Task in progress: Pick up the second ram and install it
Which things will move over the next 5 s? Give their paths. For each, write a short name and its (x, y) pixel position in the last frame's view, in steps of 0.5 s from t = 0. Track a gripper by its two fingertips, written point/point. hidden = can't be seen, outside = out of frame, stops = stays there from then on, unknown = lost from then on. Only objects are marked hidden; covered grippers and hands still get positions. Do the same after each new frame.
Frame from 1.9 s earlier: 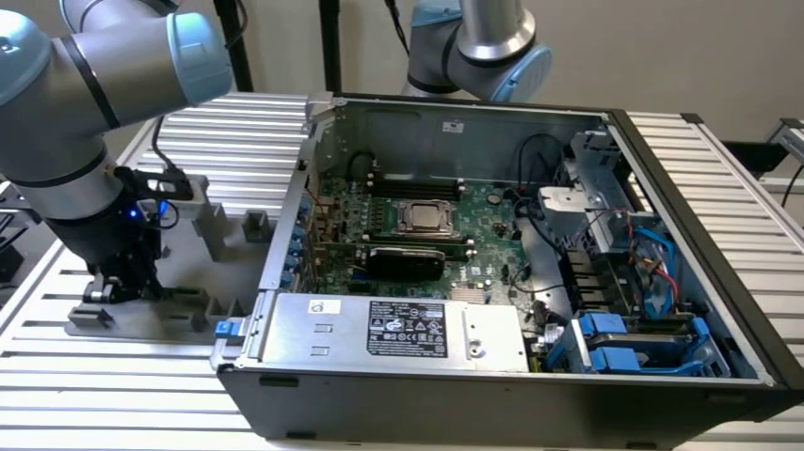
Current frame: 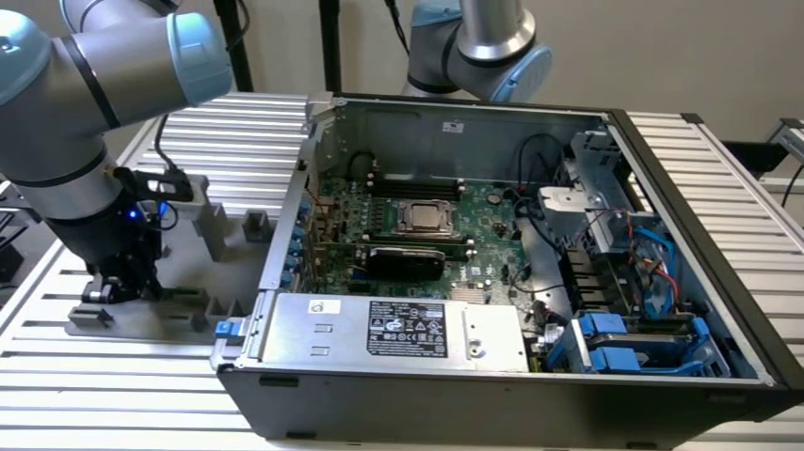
green RAM stick: (146, 294) (146, 294) (145, 293) (143, 289) (140, 286) (137, 282) (132, 274) (124, 263) (118, 251) (112, 237) (108, 222)
black robot gripper: (152, 296)/(155, 292) (152, 295)/(155, 291) (152, 294)/(154, 290) (149, 292)/(152, 288) (148, 289)/(150, 285) (144, 284)/(146, 281) (140, 276)/(142, 273) (134, 266)/(137, 262) (128, 253)/(131, 249) (122, 240)/(125, 236) (118, 226)/(120, 222)

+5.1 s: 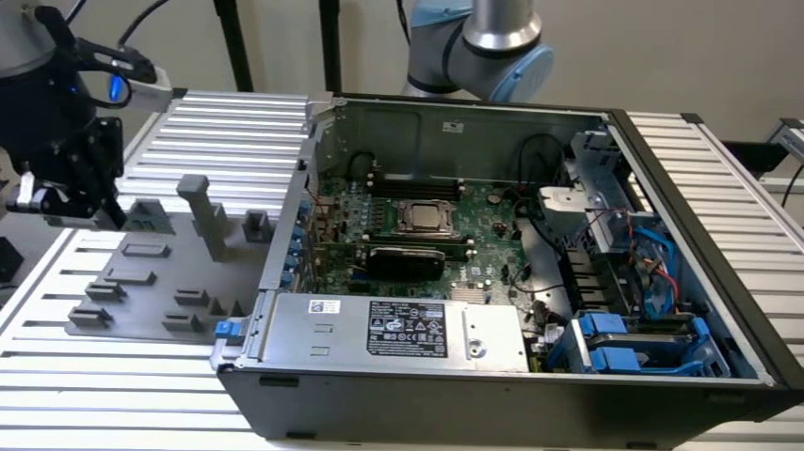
green RAM stick: (107, 219) (105, 205) (108, 188) (116, 170) (135, 158) (154, 145) (175, 134) (201, 128) (226, 124) (251, 122) (276, 121)
black robot gripper: (117, 223)/(119, 219) (115, 208)/(117, 205) (119, 192)/(121, 188) (126, 174)/(128, 169) (144, 162)/(147, 157) (163, 149)/(166, 144) (184, 138)/(186, 133) (210, 132)/(212, 127) (235, 128)/(237, 123) (260, 126)/(262, 121) (285, 124)/(287, 119)

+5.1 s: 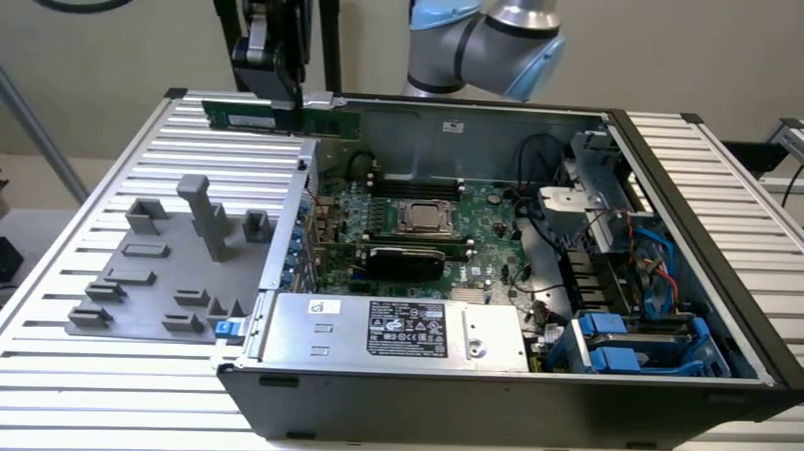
green RAM stick: (281, 120) (301, 115) (322, 109) (338, 105) (353, 106) (368, 111) (383, 115) (399, 119) (414, 123) (424, 126) (426, 127)
black robot gripper: (290, 124)/(291, 119) (309, 118)/(310, 113) (328, 113)/(329, 108) (344, 109)/(345, 104) (360, 111)/(361, 106) (376, 115)/(377, 110) (390, 119)/(392, 114) (405, 123)/(406, 118) (420, 127)/(421, 122) (429, 130)/(431, 125) (431, 131)/(433, 126)

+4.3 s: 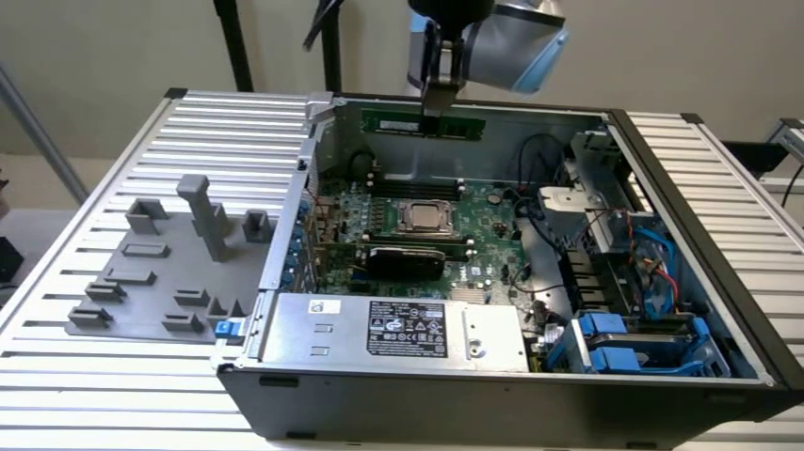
green RAM stick: (423, 125) (426, 127) (428, 128) (430, 130) (430, 133) (429, 138) (429, 142) (428, 147) (427, 152) (426, 158) (425, 164)
black robot gripper: (428, 129)/(430, 124) (431, 131)/(432, 125) (433, 132)/(434, 127) (435, 133)/(436, 128) (436, 137)/(437, 132) (435, 141)/(436, 136) (434, 146)/(436, 141) (434, 150)/(435, 145) (433, 155)/(434, 150) (432, 161)/(433, 156) (431, 166)/(432, 161)

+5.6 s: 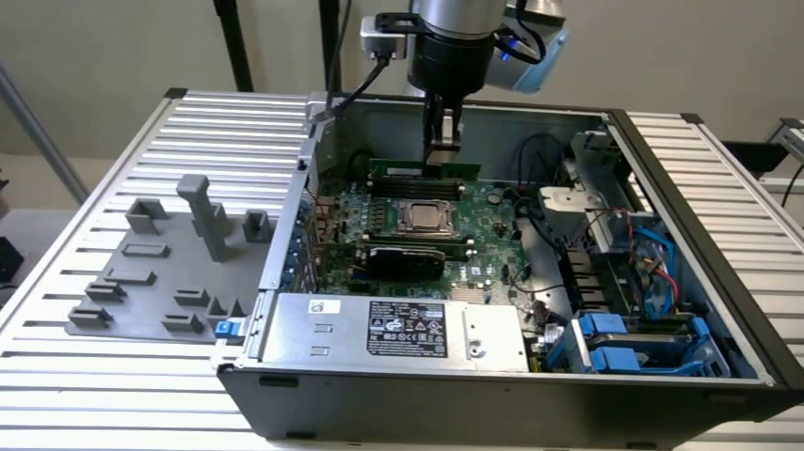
green RAM stick: (425, 170) (424, 177) (423, 184) (423, 189) (423, 194) (422, 199) (422, 204) (421, 210) (421, 215) (421, 220) (421, 221)
black robot gripper: (431, 173)/(432, 168) (430, 180)/(431, 175) (430, 186)/(431, 181) (430, 192)/(431, 187) (429, 197)/(430, 192) (428, 201)/(430, 196) (428, 207)/(429, 202) (428, 212)/(429, 207) (427, 217)/(429, 212) (427, 222)/(428, 217) (427, 224)/(428, 219)

